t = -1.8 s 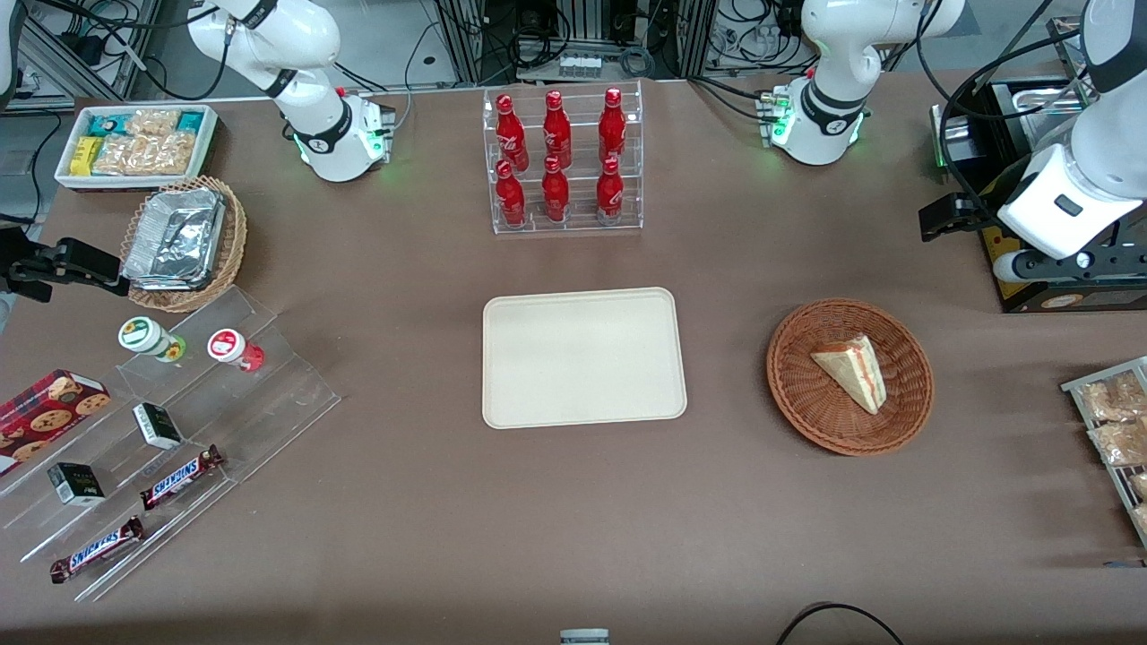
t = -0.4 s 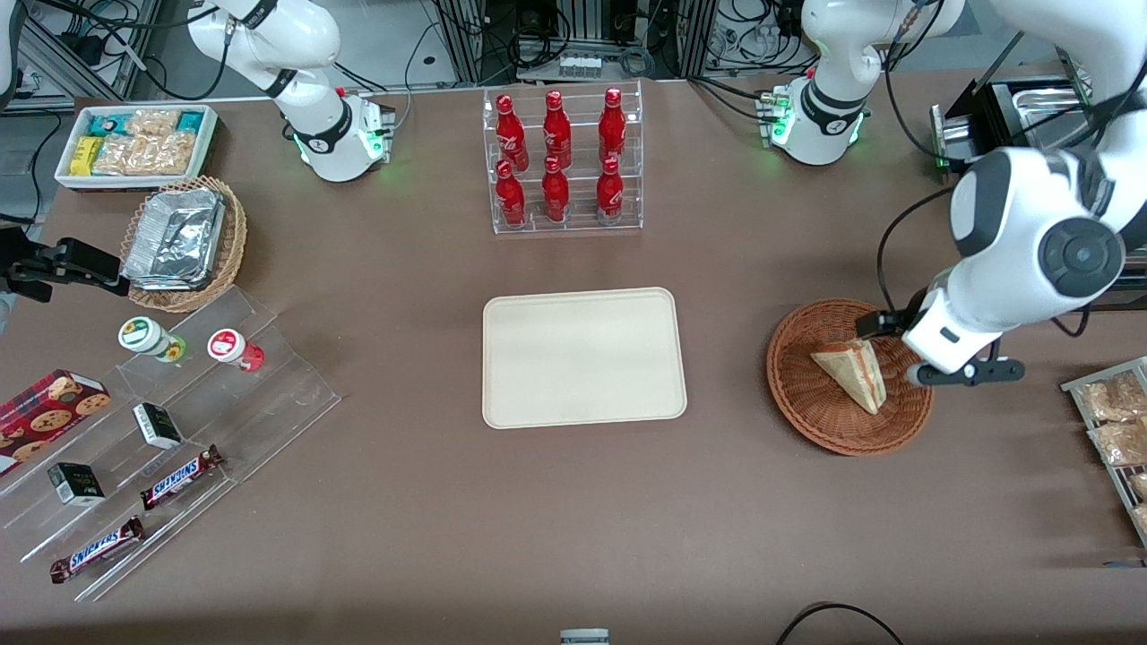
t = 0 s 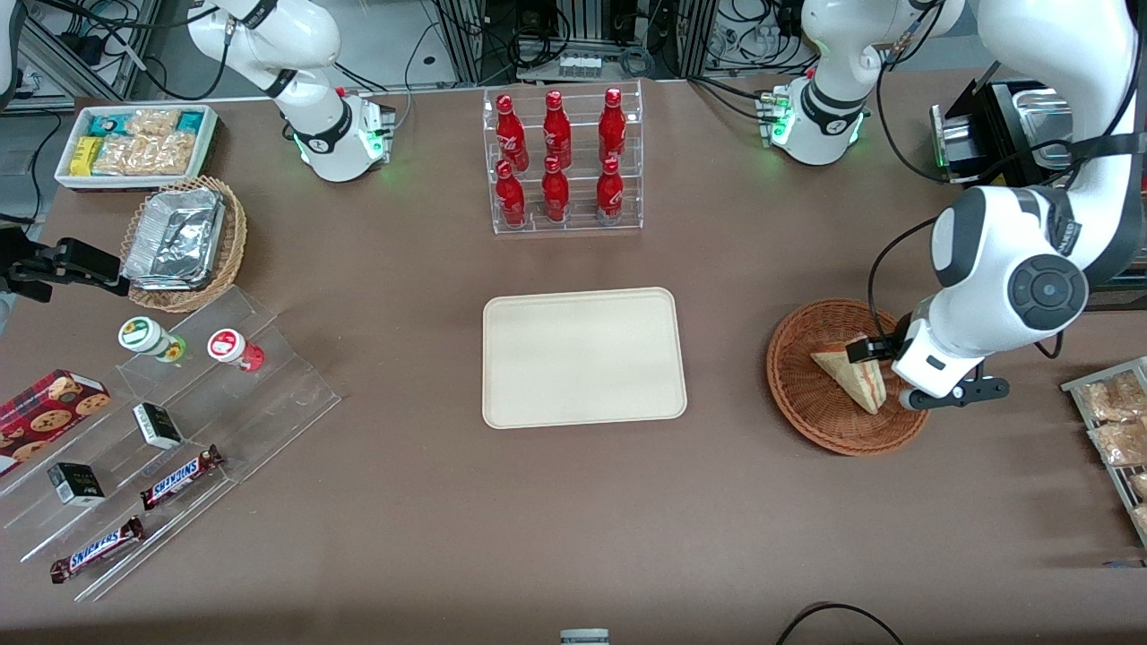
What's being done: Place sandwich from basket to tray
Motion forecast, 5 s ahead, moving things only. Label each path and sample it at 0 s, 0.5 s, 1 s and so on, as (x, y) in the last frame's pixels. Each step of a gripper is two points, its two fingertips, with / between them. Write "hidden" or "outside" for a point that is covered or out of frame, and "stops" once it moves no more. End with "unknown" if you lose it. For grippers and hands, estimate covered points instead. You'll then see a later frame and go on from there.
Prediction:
triangular sandwich: (853, 371) (853, 371) (853, 371) (853, 371) (853, 371) (853, 371) (832, 368) (806, 364) (755, 358) (675, 351) (603, 345)
gripper: (857, 357)/(912, 348) (853, 368)/(898, 342) (844, 368)/(882, 339) (844, 366)/(882, 336) (842, 369)/(877, 340) (844, 367)/(868, 343) (850, 359)/(860, 349) (833, 349)/(841, 345) (743, 335)/(752, 332) (650, 322)/(659, 321) (601, 321)/(609, 320)

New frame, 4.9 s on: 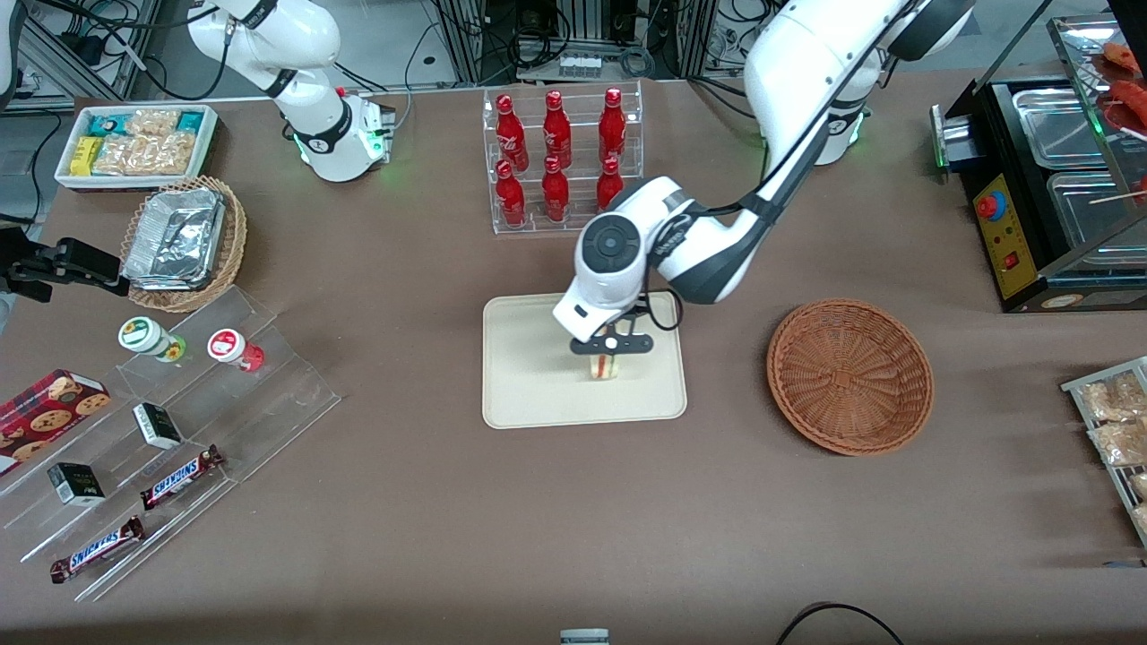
gripper: (605, 321)/(614, 321) (586, 332)/(595, 331) (587, 335)/(595, 335) (585, 336)/(596, 334) (568, 337)/(610, 331) (563, 333)/(614, 327) (603, 322)/(660, 325) (705, 324)/(768, 330) (815, 331)/(882, 326) (881, 299)/(950, 294) (924, 254)/(995, 248)

